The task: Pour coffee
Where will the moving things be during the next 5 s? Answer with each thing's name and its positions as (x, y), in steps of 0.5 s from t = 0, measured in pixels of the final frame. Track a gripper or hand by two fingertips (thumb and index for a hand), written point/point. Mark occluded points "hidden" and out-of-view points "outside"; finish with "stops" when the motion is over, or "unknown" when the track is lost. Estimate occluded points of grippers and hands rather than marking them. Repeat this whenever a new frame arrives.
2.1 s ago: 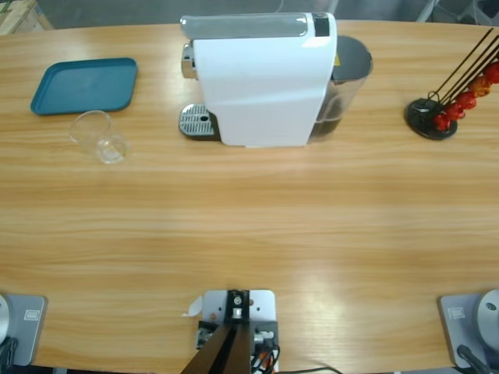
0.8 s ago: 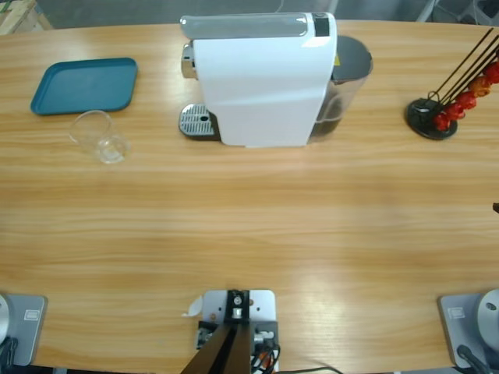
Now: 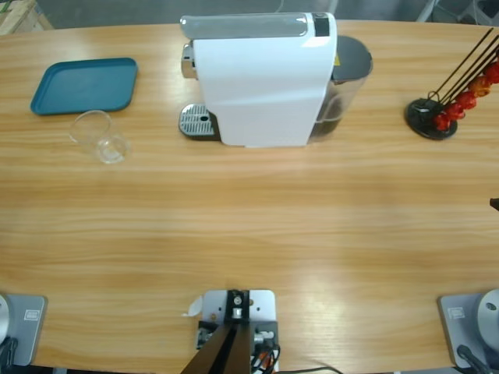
silver coffee machine lever: (244, 26) (244, 26) (244, 26) (244, 26) (244, 26) (245, 26) (246, 26) (246, 26) (273, 18) (302, 9) (302, 9)
robot's left gripper: outside outside/(12, 181) outside (155, 14)/outside (167, 16)/(169, 14) (169, 11)/(169, 11) (174, 12)/(174, 12) (174, 11)/(174, 11) outside outside (52, 5)/(76, 53)

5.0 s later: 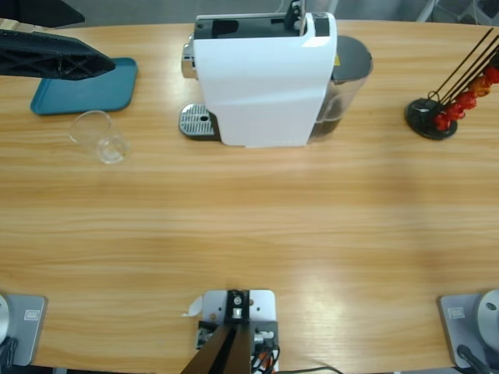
red coffee capsule: (493, 72) (493, 72) (493, 72) (493, 72) (493, 72) (493, 72) (473, 124) (437, 209) (400, 210) (393, 198) (393, 198)
robot's left gripper: (52, 5)/(76, 53) (56, 9)/(81, 56) (58, 13)/(82, 59) (58, 14)/(82, 59) (58, 14)/(82, 59) (59, 17)/(83, 62) (62, 27)/(86, 71) (66, 38)/(90, 83) (44, 68)/(63, 120) outside/(3, 139) outside
robot's right gripper: outside outside outside outside outside outside outside outside outside outside (166, 0)/outside

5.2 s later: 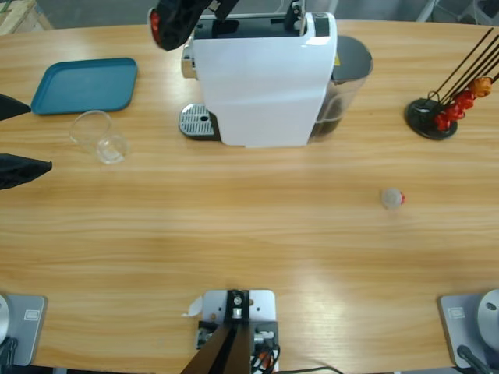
red coffee capsule: (160, 26) (213, 8) (217, 12) (216, 16) (216, 19) hidden hidden hidden hidden hidden hidden
red coffee capsule: (393, 198) (393, 198) hidden hidden hidden hidden (496, 67) (497, 64) (497, 61) (495, 67) (494, 72)
human hand: outside (434, 215)/(426, 205) outside outside (490, 73)/(481, 60) (487, 74)/(474, 65) (493, 69)/(477, 62) outside outside outside (494, 72)/(475, 65)
robot's left gripper: outside/(3, 165) outside/(11, 174) outside/(12, 173) (4, 116)/(20, 175) (4, 115)/(20, 175) (4, 115)/(20, 174) outside/(20, 156) outside/(7, 148) outside outside outside/(16, 128)
robot's right gripper: (181, 25)/(183, 16) outside (228, 14)/(230, 5) (229, 18)/(231, 10) (229, 23)/(232, 9) (226, 39)/outside (197, 27)/outside outside (385, 5)/(385, 5) outside outside

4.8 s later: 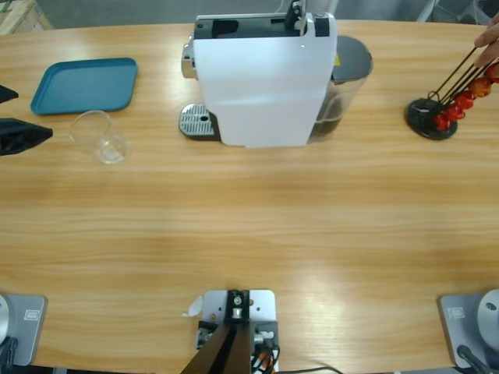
silver coffee machine lever: (302, 9) (298, 9) (291, 9) (285, 9) (278, 9) (261, 14) (246, 23) stops
human hand: (494, 72)/(475, 65) outside (497, 86)/(487, 55) outside outside outside outside outside outside outside outside
robot's left gripper: outside/(10, 130) outside/(17, 128) outside/(26, 146) outside/(18, 158) outside/(24, 168) outside/(25, 170) outside/(16, 172) outside/(16, 172) outside/(12, 167) outside/(9, 156) (12, 126)/(53, 157)
robot's right gripper: outside outside outside outside outside (211, 2)/(211, 2) (207, 9)/(207, 9) (204, 28)/(204, 28) (186, 22)/(257, 16) (393, 40)/(470, 7) (410, 116)/(475, 83)

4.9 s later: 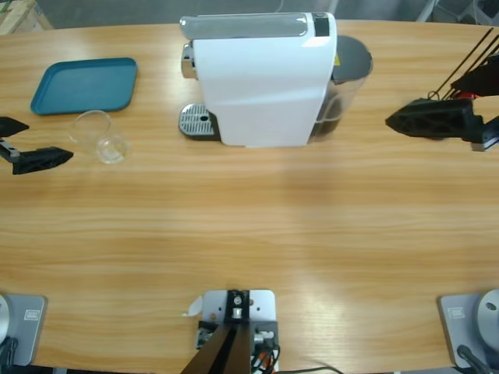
clear glass cup: (99, 137) (99, 137) (99, 137) (99, 136) (103, 125) (107, 114) (113, 103) (140, 102) (168, 101) (188, 100) (188, 102)
robot's left gripper: (6, 125)/(50, 155) (38, 110)/(77, 135) (54, 128)/(88, 152) (59, 134)/(95, 153) (77, 135)/(90, 141) (83, 139)/(88, 141) (102, 101)/(102, 101) (157, 92)/(157, 92) (176, 101)/(176, 101) (184, 96)/(184, 96) (173, 83)/(194, 117)
robot's right gripper: (414, 118)/(479, 84) (402, 110)/(466, 83) (390, 109)/(453, 85) (387, 114)/(448, 91) (384, 116)/(443, 93) (381, 118)/(440, 94) (381, 120)/(440, 97) (376, 120)/(433, 98) (379, 118)/(435, 96) (380, 121)/(436, 98) (380, 122)/(435, 99)

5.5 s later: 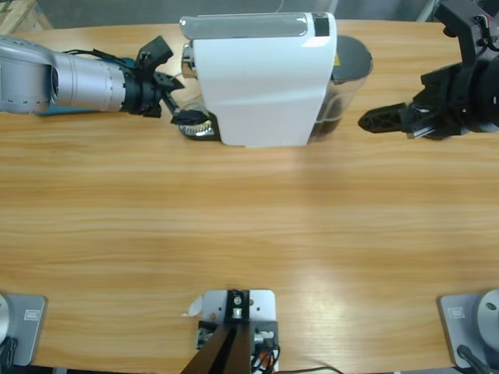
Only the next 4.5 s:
robot's left gripper: (174, 85)/(196, 118) (115, 64)/(146, 95) (82, 113)/(113, 134) (77, 110)/(108, 133) stops
robot's right gripper: (377, 123)/(432, 100) (424, 28)/(424, 28) outside outside outside (330, 3)/(330, 3) outside outside (336, 3)/(336, 3) outside

